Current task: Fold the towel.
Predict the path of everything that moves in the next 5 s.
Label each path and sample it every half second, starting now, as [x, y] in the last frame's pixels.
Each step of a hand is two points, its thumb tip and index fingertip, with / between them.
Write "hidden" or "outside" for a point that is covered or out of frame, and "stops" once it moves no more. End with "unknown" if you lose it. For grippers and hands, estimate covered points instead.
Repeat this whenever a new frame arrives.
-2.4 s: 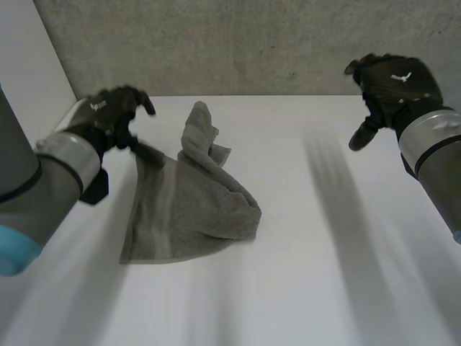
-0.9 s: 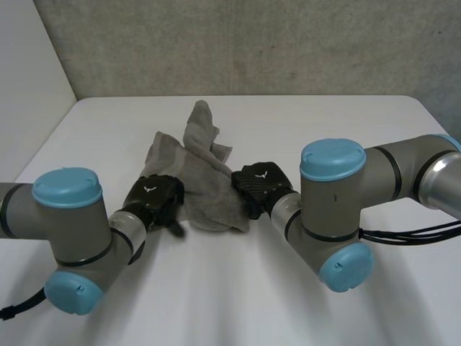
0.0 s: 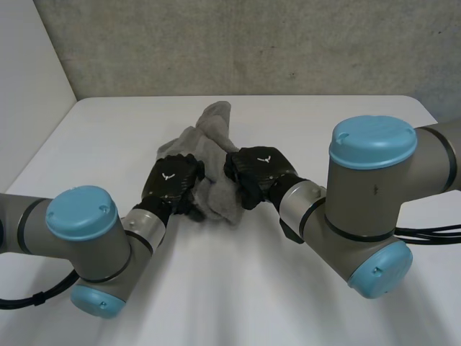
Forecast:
gray towel: [200, 167] [205, 169] [205, 177] [207, 178] [207, 179] [208, 177] [212, 177] [214, 200] [216, 223] [204, 137] [194, 91]
left hand: [201, 218]/[202, 177] [193, 205]/[197, 189] [205, 218]/[206, 174] [210, 221]/[210, 172] [199, 238]/[218, 193] [201, 225]/[206, 196] [184, 194]/[188, 171] [161, 190]/[164, 167] [139, 186]/[140, 163] [99, 95]/[102, 80] [75, 56]/[81, 47]
right hand: [243, 202]/[229, 177] [241, 200]/[228, 177] [243, 204]/[228, 180] [256, 202]/[242, 178] [258, 201]/[244, 177] [258, 200]/[245, 176] [263, 197]/[250, 171] [291, 203]/[274, 161] [318, 208]/[299, 151] outside outside

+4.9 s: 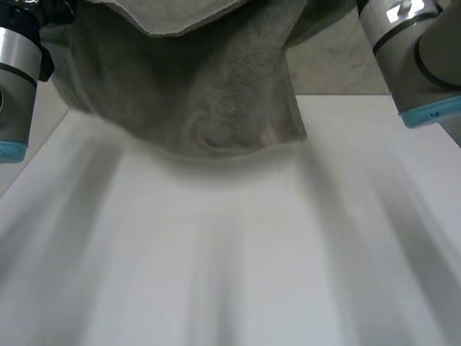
gray towel: [194, 68] [193, 179] [193, 180] [193, 185] [192, 188] [190, 186] [192, 185] [204, 165] [223, 132] [234, 121] [226, 73]
left hand: [66, 22]/[72, 14] [110, 193]/[117, 179] [117, 215]/[115, 192] [109, 239]/[113, 205] [100, 252]/[104, 210] [81, 236]/[82, 207] [66, 217]/[65, 201] [44, 171]/[45, 156] [15, 105]/[21, 87] [40, 44]/[47, 30] [61, 18]/[68, 7]
right hand: outside [311, 190]/[296, 179] [331, 207]/[318, 193] [332, 211]/[319, 198] [332, 214]/[319, 201] [331, 215]/[319, 203] [332, 229]/[319, 212] [367, 176]/[353, 155] [423, 72]/[408, 52] [420, 14]/[409, 4] outside

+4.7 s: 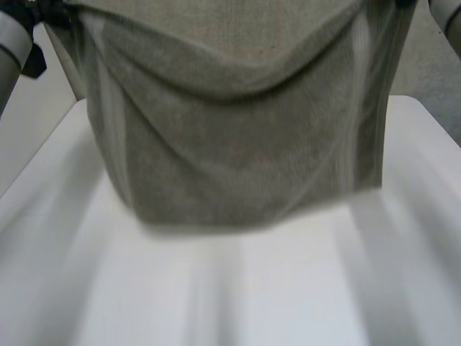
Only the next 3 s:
gray towel: [236, 123] [220, 40] [227, 148] [245, 167] [258, 182] [252, 174] [251, 175]
left hand: [65, 22]/[71, 10] [59, 16]/[66, 4] [94, 154]/[97, 144] [105, 158]/[108, 147] [116, 160]/[119, 146] [128, 155]/[130, 131] [133, 150]/[132, 108]
right hand: [403, 3]/[395, 0] outside [352, 149]/[339, 138] [388, 155]/[373, 144] [411, 159]/[395, 144] [379, 151]/[366, 124] [380, 142]/[366, 96]

